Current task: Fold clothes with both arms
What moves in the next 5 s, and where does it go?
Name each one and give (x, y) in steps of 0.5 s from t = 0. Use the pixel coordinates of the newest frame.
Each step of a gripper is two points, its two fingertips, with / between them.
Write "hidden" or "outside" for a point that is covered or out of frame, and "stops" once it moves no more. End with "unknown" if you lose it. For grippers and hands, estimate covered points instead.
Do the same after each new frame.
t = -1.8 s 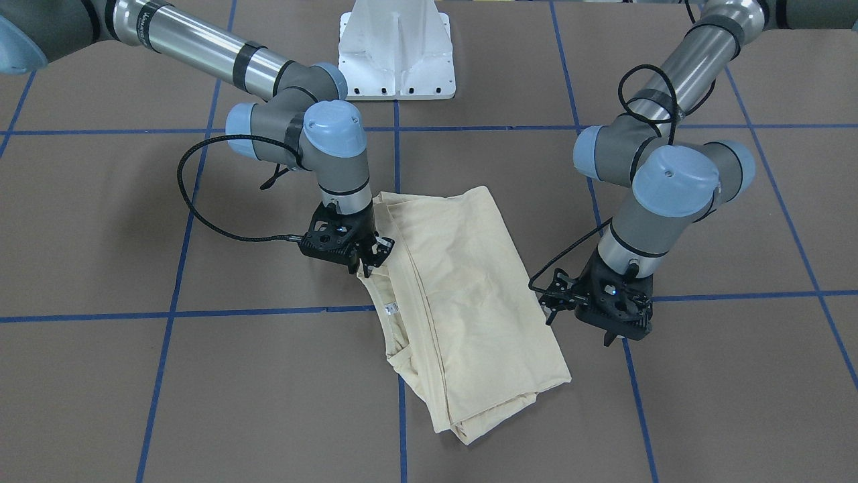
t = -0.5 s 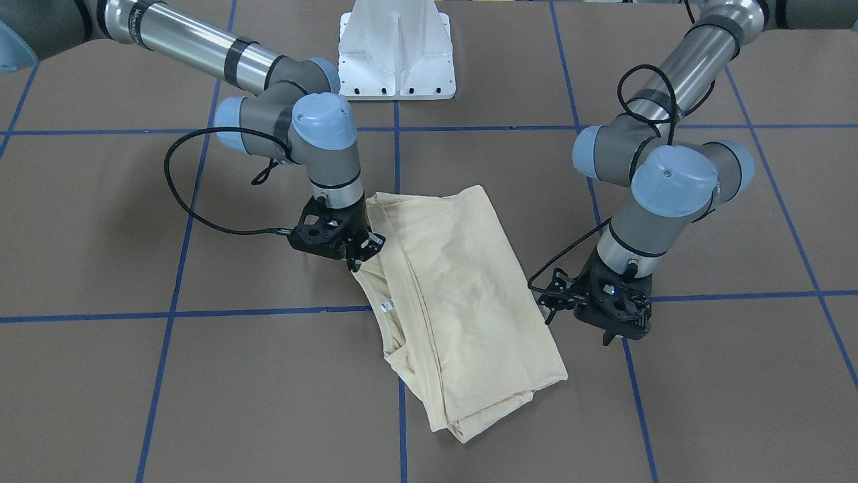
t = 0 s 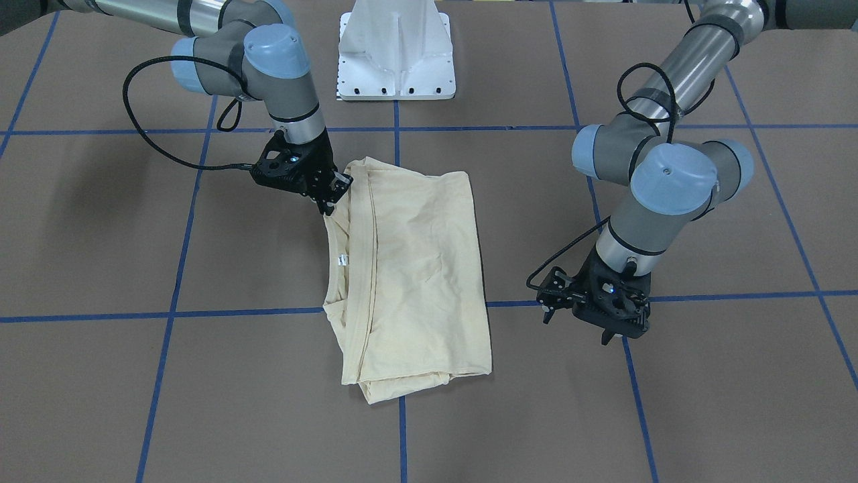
robot's left gripper: (602, 340)/(549, 320) (601, 338)/(548, 318) (600, 330)/(548, 309) (598, 328)/(546, 308) (597, 328)/(546, 307) (596, 328)/(545, 307) (595, 327)/(544, 307) (574, 299)/(525, 280) (504, 210)/(460, 197) (487, 185)/(448, 178) (470, 185)/(460, 185)
robot's right gripper: (328, 214)/(326, 213) (345, 227)/(311, 220) (378, 257)/(333, 246) (379, 263)/(333, 255) (364, 259)/(318, 254) (300, 243)/(251, 241) (279, 237)/(228, 236) (315, 235)/(267, 232) (296, 221)/(252, 218) stops

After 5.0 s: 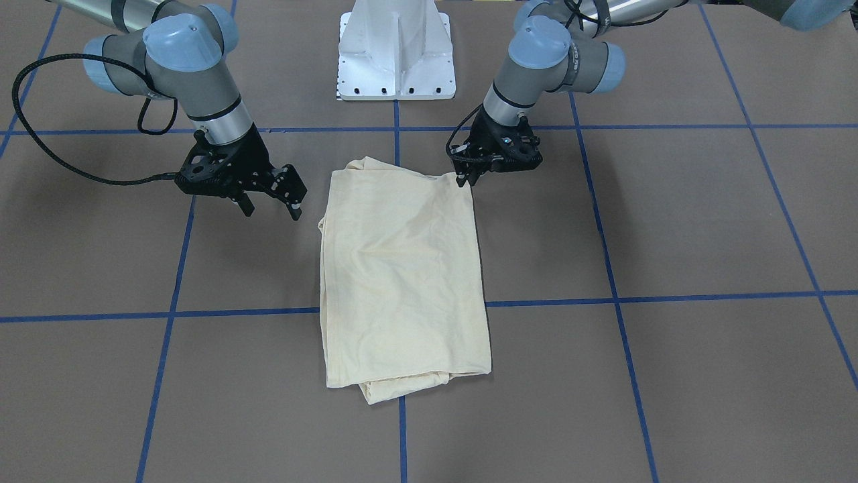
robot's right gripper: (296, 218)/(252, 214) (296, 217)/(253, 214) (297, 217)/(253, 214) (298, 217)/(254, 214) (299, 216)/(255, 213) (299, 215)/(256, 212) (306, 212)/(263, 208) (336, 201)/(297, 188) (355, 179)/(324, 161) (363, 170)/(337, 152) (361, 175)/(338, 160)

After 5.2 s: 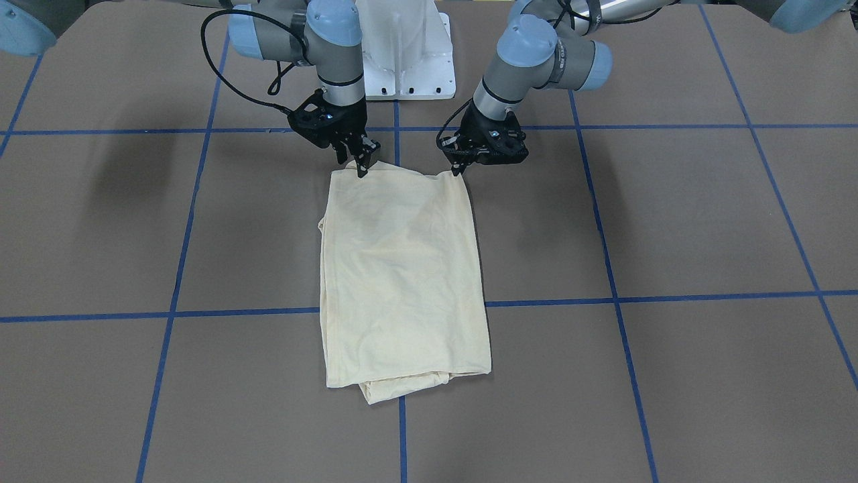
cream shirt: (404, 280) (404, 280) (400, 269) (391, 241) (383, 213) (379, 213) (379, 229) (380, 242) (380, 251) (381, 259) (381, 262)
robot's left gripper: (457, 174)/(456, 174) (457, 174)/(456, 174) (457, 174)/(456, 174) (454, 172)/(453, 172) (442, 136)/(441, 136) (445, 105)/(444, 105) (448, 167)/(447, 167) (447, 218)/(446, 218) (444, 251)/(443, 251) (454, 272)/(452, 272) (470, 282)/(455, 282)
robot's right gripper: (361, 176)/(342, 163) (368, 181)/(351, 170) (356, 173)/(354, 172) (355, 170)/(354, 169) (344, 121)/(343, 121) (331, 103)/(330, 102) (327, 171)/(325, 170) (330, 216)/(328, 215) (331, 249)/(329, 248) (331, 274)/(329, 273) (336, 295)/(316, 283)

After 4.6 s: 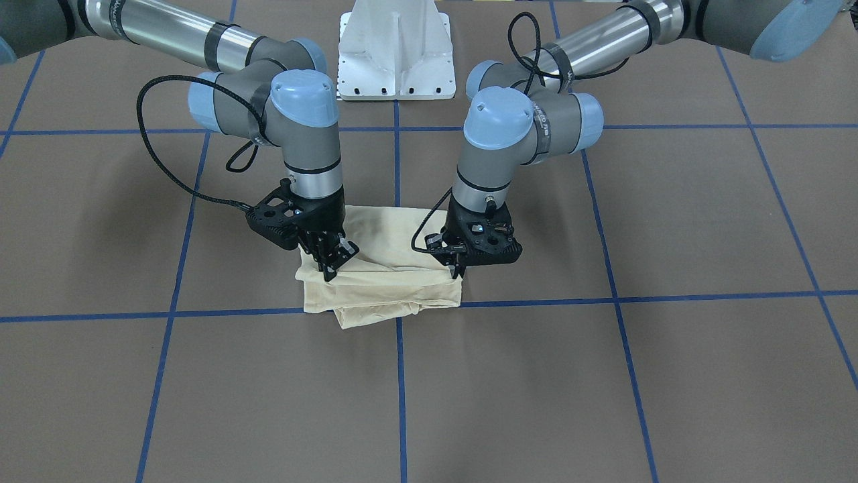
robot's left gripper: (457, 275)/(456, 275) (481, 285)/(454, 284) (533, 297)/(483, 286) (560, 299)/(510, 286) (664, 305)/(610, 285) (825, 291)/(761, 273) outside outside outside outside outside
robot's right gripper: (329, 278)/(327, 277) (343, 296)/(313, 279) (376, 270)/(334, 253) (339, 272)/(290, 259) (189, 284)/(129, 279) (6, 270)/outside outside outside stops

